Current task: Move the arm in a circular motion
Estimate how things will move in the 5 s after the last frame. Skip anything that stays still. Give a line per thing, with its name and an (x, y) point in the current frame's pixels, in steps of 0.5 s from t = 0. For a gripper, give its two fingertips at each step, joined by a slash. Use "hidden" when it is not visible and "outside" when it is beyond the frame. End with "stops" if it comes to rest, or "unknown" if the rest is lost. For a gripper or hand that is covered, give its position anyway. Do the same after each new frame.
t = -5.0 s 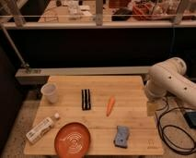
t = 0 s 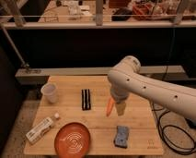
robot's right gripper: (122, 115)/(114, 93) (119, 116)/(111, 94) (116, 116)/(109, 95) (114, 117)/(107, 96) (113, 118)/(106, 96) (112, 118)/(105, 96) (111, 119)/(105, 97) (111, 119)/(104, 97) (111, 119)/(104, 97) (109, 119)/(102, 98) (89, 113)/(84, 93)

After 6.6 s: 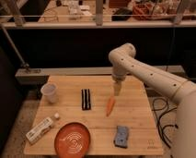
robot's right gripper: (118, 95)/(118, 78) (125, 107)/(125, 88) (119, 121)/(118, 99) (99, 121)/(96, 98) (89, 104)/(87, 84) (101, 95)/(100, 77) (120, 96)/(121, 78) (134, 106)/(133, 87) (128, 121)/(125, 99) (107, 127)/(102, 104) (90, 115)/(85, 94)

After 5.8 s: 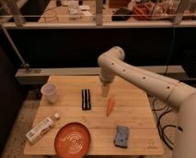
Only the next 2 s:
robot's right gripper: (106, 96)/(104, 78) (124, 99)/(124, 81) (133, 113)/(131, 93) (121, 127)/(117, 104) (97, 127)/(92, 104)

